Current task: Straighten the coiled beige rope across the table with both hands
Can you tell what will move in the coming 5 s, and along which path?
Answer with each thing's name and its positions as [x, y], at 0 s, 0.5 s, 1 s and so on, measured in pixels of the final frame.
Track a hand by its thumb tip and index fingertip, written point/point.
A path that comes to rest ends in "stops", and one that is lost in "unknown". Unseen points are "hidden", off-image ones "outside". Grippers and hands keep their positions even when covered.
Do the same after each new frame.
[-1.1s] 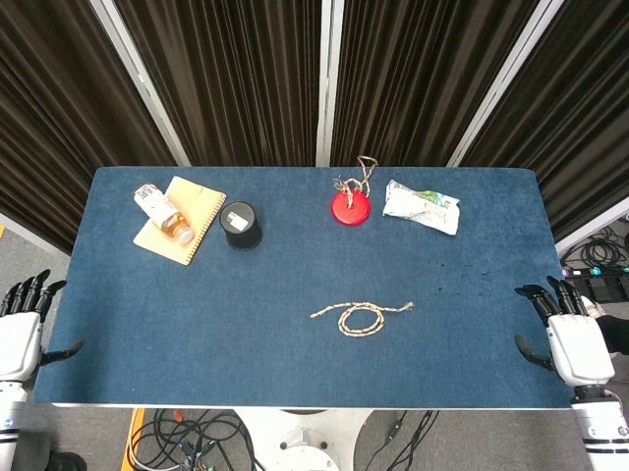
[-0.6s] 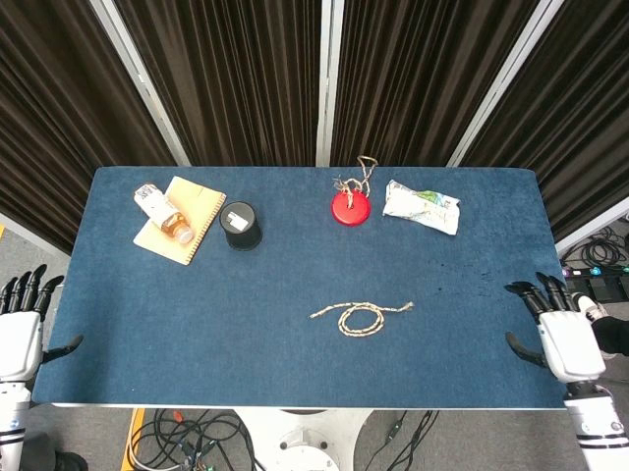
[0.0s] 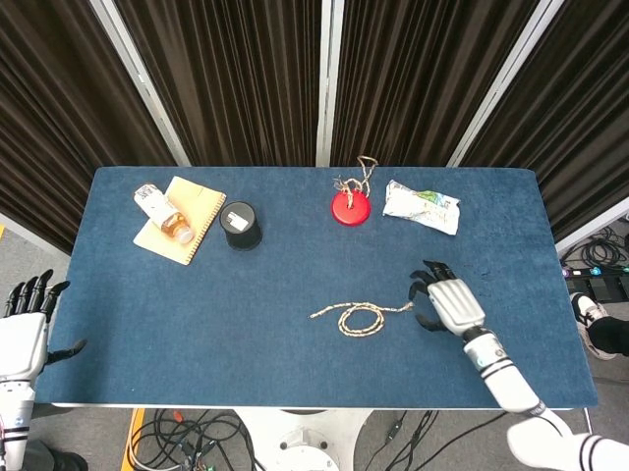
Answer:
beige rope: [361, 317] [361, 317] [361, 317] [361, 316] [362, 314] [366, 313] [369, 312] [369, 312] [369, 311] [368, 310] [348, 305]
left robot hand: [85, 340]/[70, 283] [84, 340]/[67, 283] [81, 341]/[64, 284] [85, 338]/[69, 280] [169, 305]/[175, 263] [272, 312]/[282, 287] [309, 323]/[316, 304] [315, 319]/[319, 306] [316, 316]/[319, 308] [310, 310]/[311, 303] [247, 292]/[247, 283]
right robot hand: [417, 316]/[410, 297] [403, 312]/[398, 302] [400, 311]/[396, 303] [402, 307]/[398, 299] [406, 298]/[403, 291] [422, 297]/[419, 291] [430, 299]/[429, 291] [431, 299]/[429, 291] [431, 299]/[429, 291] [434, 298]/[432, 291] [453, 301]/[451, 293]

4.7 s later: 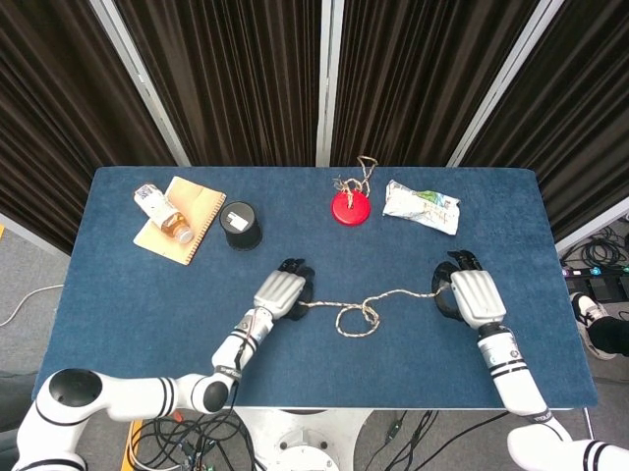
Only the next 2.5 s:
beige rope: [368, 310] [334, 301] [326, 303] [319, 304] stops
left robot hand: [306, 308]/[306, 300] [207, 282]/[208, 272] [181, 290]/[181, 281] [161, 298]/[161, 287] [156, 300]/[156, 272] [122, 291]/[112, 238]
right robot hand: [436, 297]/[433, 290] [464, 303]/[462, 295] [468, 308]/[466, 301] [469, 314]/[466, 303] [470, 318]/[465, 287] [498, 310]/[501, 260]

